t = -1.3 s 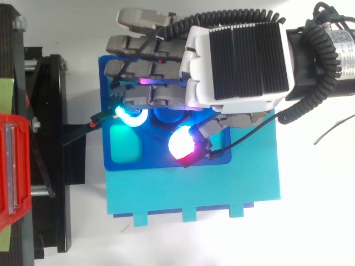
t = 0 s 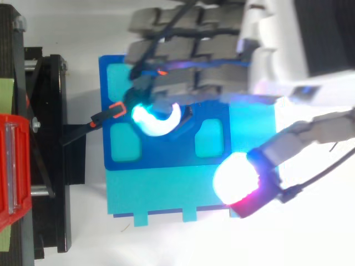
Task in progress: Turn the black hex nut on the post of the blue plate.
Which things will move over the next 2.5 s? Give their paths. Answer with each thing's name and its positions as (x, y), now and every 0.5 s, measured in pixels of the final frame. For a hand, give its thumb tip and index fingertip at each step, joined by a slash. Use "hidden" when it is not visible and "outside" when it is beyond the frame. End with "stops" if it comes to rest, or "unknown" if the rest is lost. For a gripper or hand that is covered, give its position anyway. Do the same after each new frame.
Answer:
five-fingered robot hand: (230, 187)/(151, 120) (308, 190)/(234, 118) (354, 196)/(284, 122) (354, 202)/(282, 129) stops

